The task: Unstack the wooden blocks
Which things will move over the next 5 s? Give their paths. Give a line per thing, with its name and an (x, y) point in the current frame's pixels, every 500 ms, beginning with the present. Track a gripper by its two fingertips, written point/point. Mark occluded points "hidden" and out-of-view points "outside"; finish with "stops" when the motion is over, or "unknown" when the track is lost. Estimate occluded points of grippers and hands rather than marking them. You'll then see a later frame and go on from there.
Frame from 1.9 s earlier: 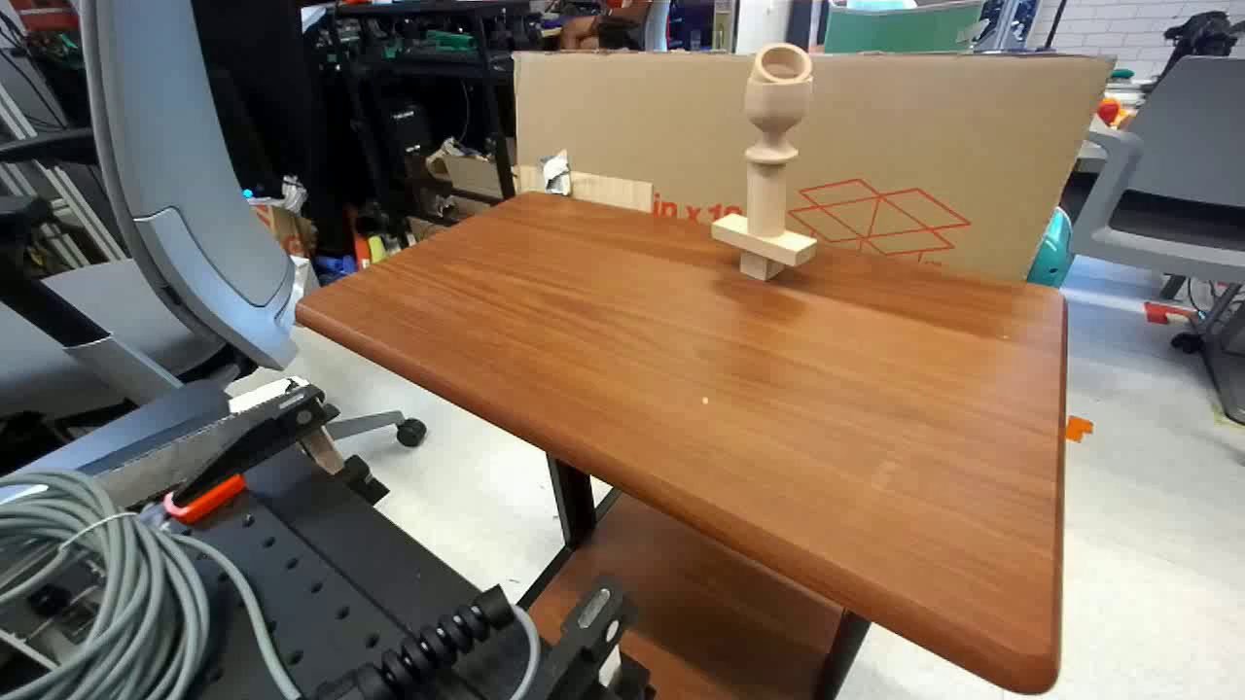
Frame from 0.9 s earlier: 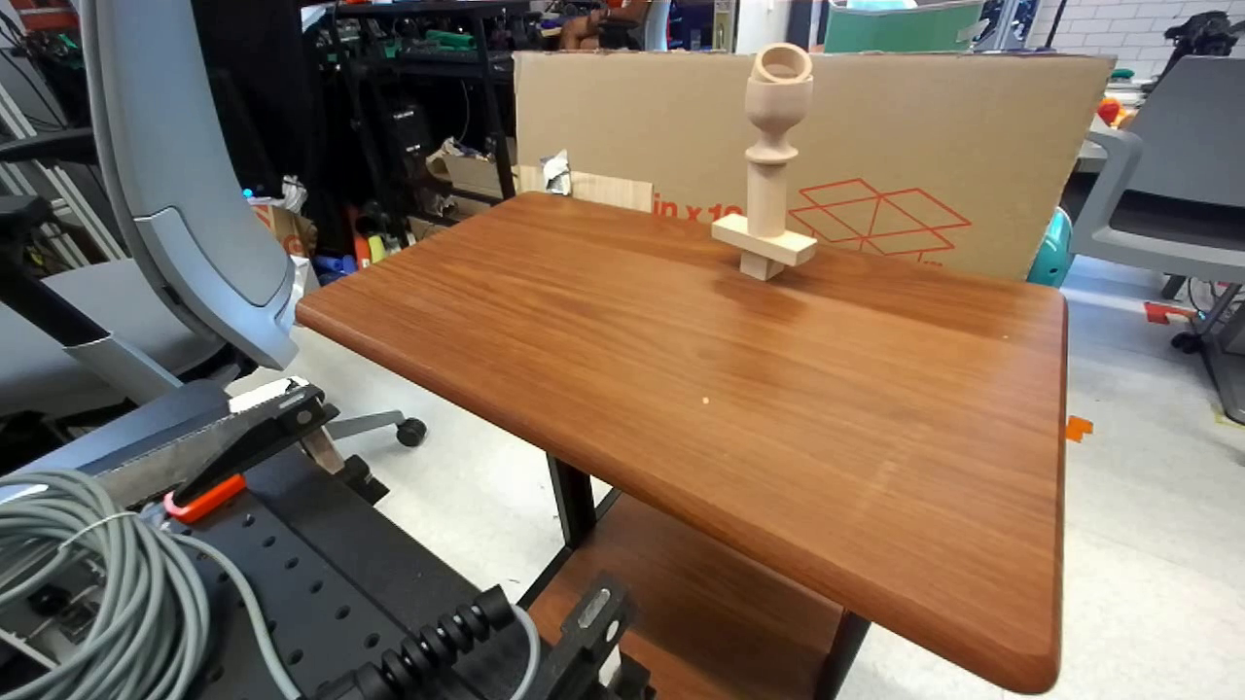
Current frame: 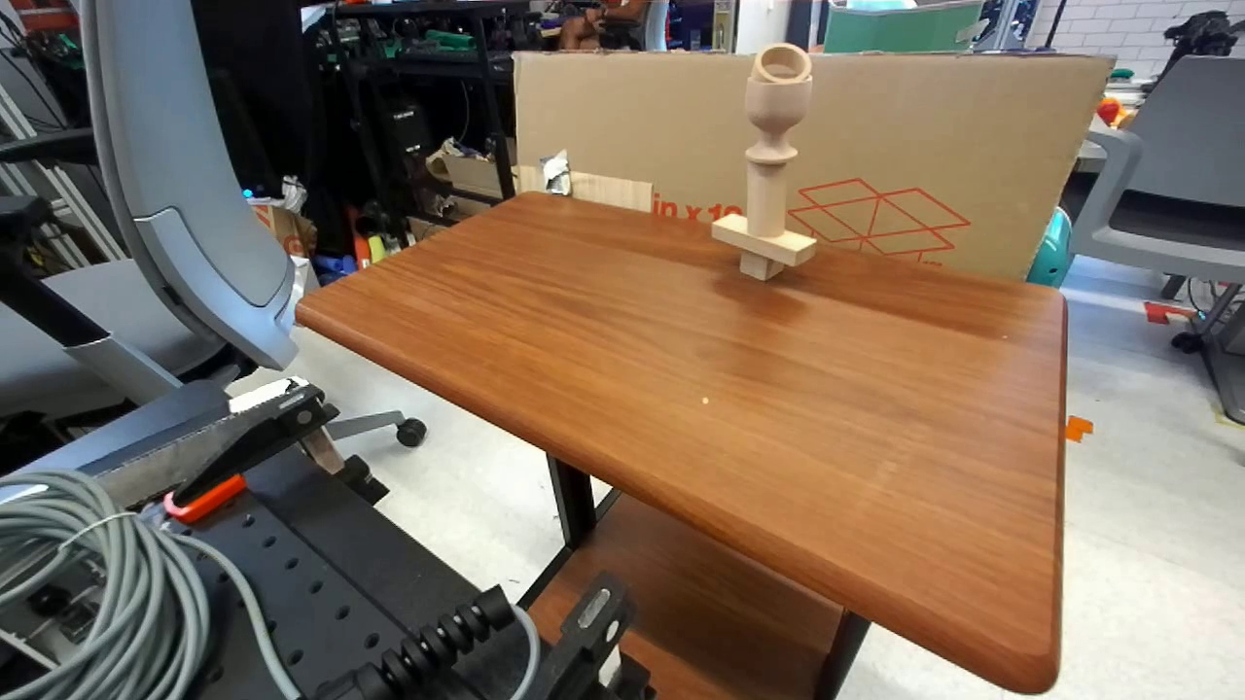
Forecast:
wooden ring: (782, 68) (782, 68) (782, 68) (782, 68) (782, 68) (782, 68) (782, 65) (769, 45) (698, 23) (601, 59) (547, 175)
gripper: outside outside outside outside (817, 21)/(704, 25) (807, 60)/(718, 60) (767, 83)/(741, 83) (747, 67)/(740, 67) outside (567, 58)/(559, 57) (522, 178)/(515, 177)

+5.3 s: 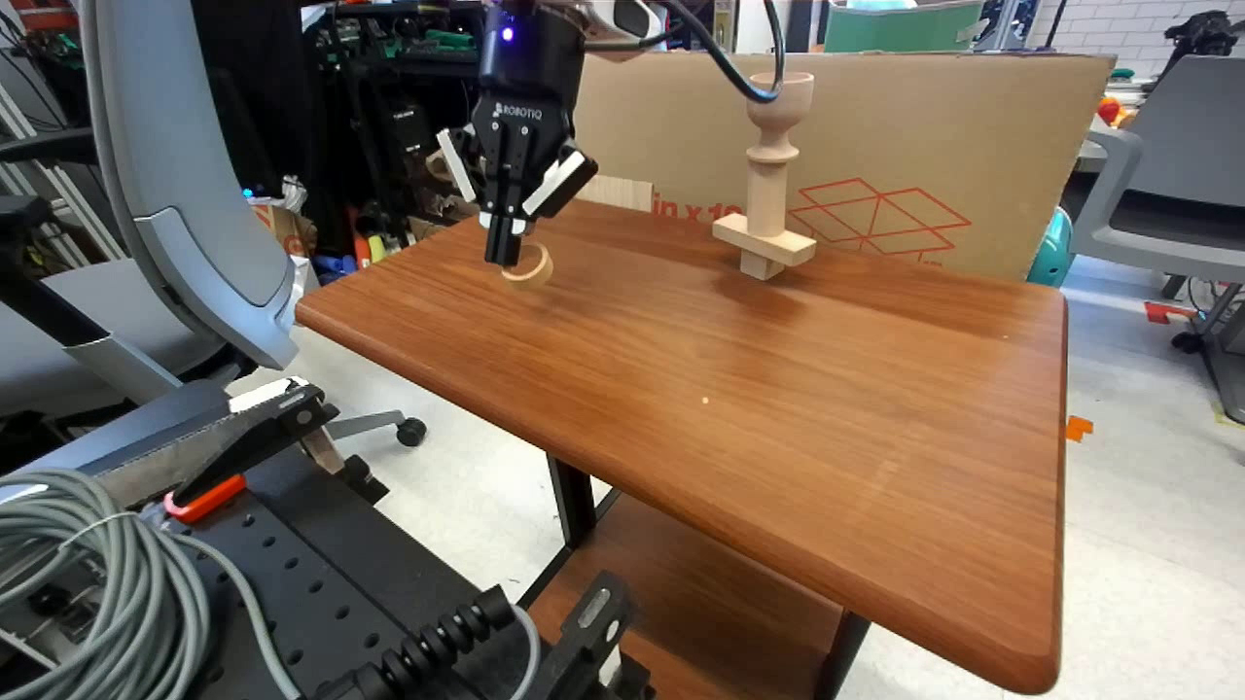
wooden ring: (527, 264) (519, 294) stops
wooden egg cup: (776, 117) (776, 117) (776, 117) (776, 117) (776, 117) (776, 117) (776, 117) (776, 117) (776, 117) (773, 115) (760, 84)
gripper: (505, 263)/(499, 262) (506, 291)/(491, 288) (530, 202)/(467, 201) outside outside outside (805, 6)/(702, 18) (805, 50)/(708, 49) (812, 87)/(721, 80) (788, 111)/(734, 106) (791, 85)/(742, 81)

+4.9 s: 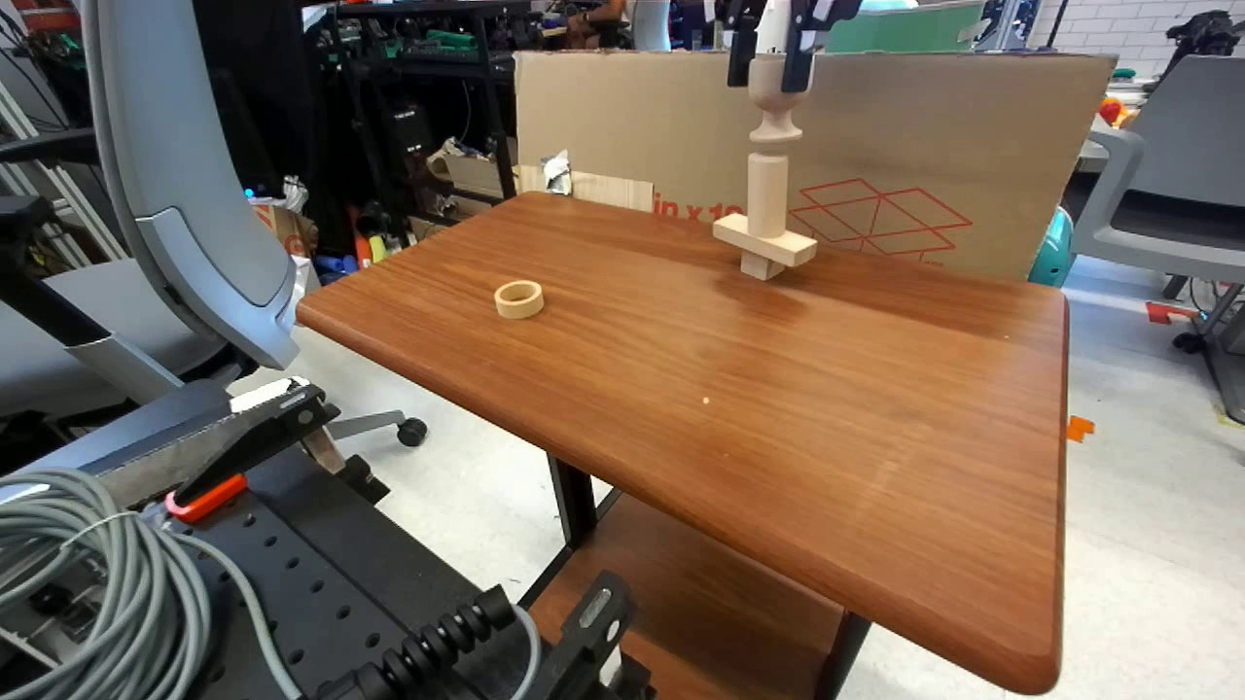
wooden egg cup: (778, 95) (707, 61) (582, 152) (577, 195) (574, 234) stops
gripper: (792, 95)/(743, 91) (724, 56)/(676, 52) (595, 148)/(553, 140) (571, 212)/(529, 206) (591, 230)/(547, 228) (594, 232)/(537, 231) (587, 158)/(506, 158) (623, 28)/(534, 33) (711, 20)/(610, 25) (790, 44)/(678, 46) (864, 92)/(742, 88)

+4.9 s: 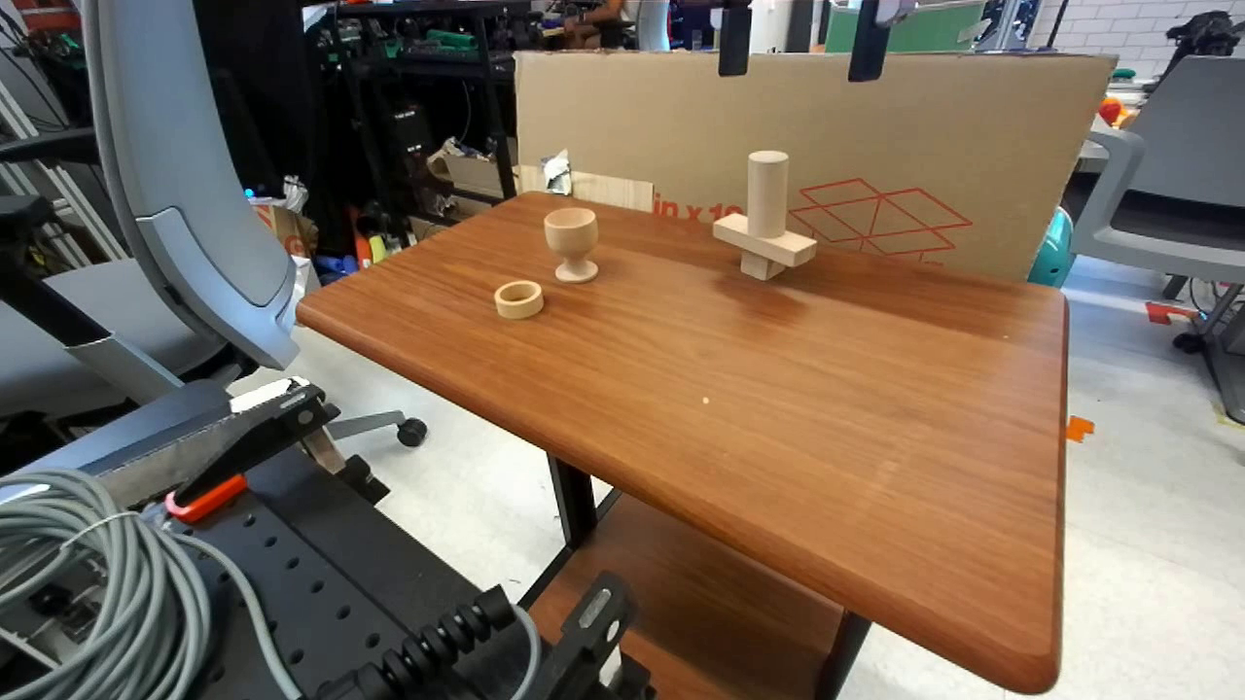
wooden cylinder: (766, 194) (766, 194) (766, 194) (766, 194) (770, 185) (775, 173) (750, 208) (713, 264) (698, 286) (687, 304) (688, 305)
gripper: (861, 83)/(738, 80) (868, 117)/(757, 110) (845, 132)/(745, 124) (822, 159)/(729, 153) (792, 190)/(749, 186) (793, 170)/(758, 168) (781, 194)/(743, 193) (728, 257)/(692, 254) (707, 278)/(673, 274) (702, 296)/(668, 291) (715, 293)/(666, 289)

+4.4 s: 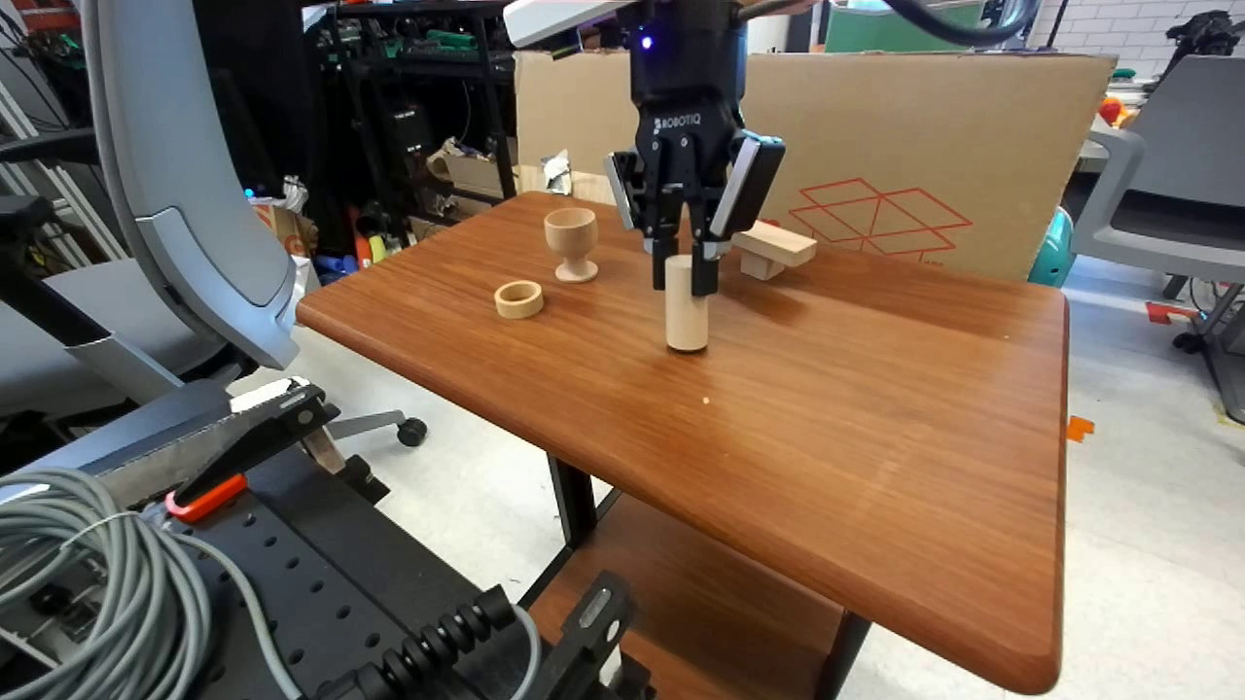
flat rectangular wooden block: (765, 239) (765, 239) (765, 239) (765, 239) (765, 239) (765, 239) (765, 239) (765, 239) (765, 239) (768, 234) (783, 205)
gripper: (703, 294)/(669, 289) (709, 295)/(671, 291) (737, 271)/(649, 267) (771, 184)/(674, 188) (809, 157)/(696, 169) (847, 137)/(718, 165) (873, 135)/(757, 174) (852, 163)/(768, 199) (825, 202)/(756, 234) (805, 235)/(764, 255) (784, 236)/(762, 248)

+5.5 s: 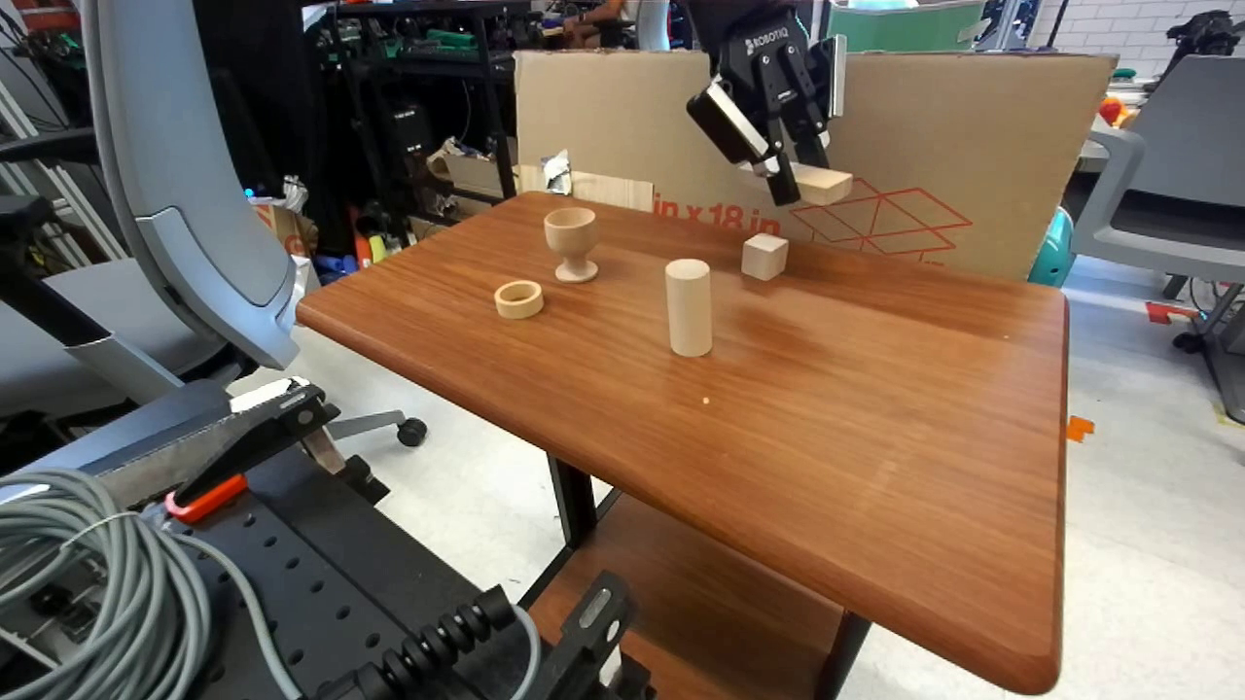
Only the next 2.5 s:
flat rectangular wooden block: (798, 179) (832, 235) (866, 332) (813, 374) stops
gripper: (817, 188)/(791, 203) (855, 242)/(810, 255) (896, 354)/(836, 356) (835, 403)/(786, 393) (834, 387)/(755, 365) (849, 232)/(714, 218)

